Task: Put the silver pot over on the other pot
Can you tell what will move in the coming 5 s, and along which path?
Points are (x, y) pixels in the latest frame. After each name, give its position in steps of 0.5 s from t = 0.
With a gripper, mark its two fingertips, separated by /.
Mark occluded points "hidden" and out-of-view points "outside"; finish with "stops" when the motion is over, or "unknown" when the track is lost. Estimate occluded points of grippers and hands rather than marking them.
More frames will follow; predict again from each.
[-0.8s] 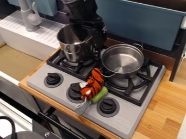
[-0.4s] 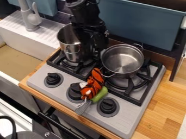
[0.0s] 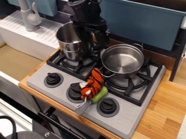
tall silver pot: (74, 41) (75, 41) (75, 41) (75, 41) (75, 41) (75, 42) (75, 43) (75, 45) (81, 40) (97, 28) (109, 33)
black robot gripper: (86, 43)/(102, 48) (83, 40)/(100, 45) (81, 37)/(97, 42) (78, 35)/(96, 41) (78, 39)/(95, 46) (80, 41)/(95, 48) (83, 41)/(94, 46) (86, 41)/(93, 44) (95, 36)/(99, 37) (113, 22)/(117, 23) (127, 29)/(131, 31)

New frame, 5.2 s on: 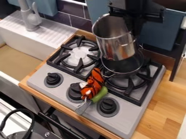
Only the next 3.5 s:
tall silver pot: (114, 37) (117, 44) (117, 46) (117, 48) stops
black robot gripper: (132, 35)/(136, 36) (134, 43)/(139, 44) (133, 44)/(139, 46) (132, 46)/(139, 47) (127, 44)/(137, 46) (117, 39)/(132, 40) (107, 33)/(126, 34) (99, 28)/(122, 30)

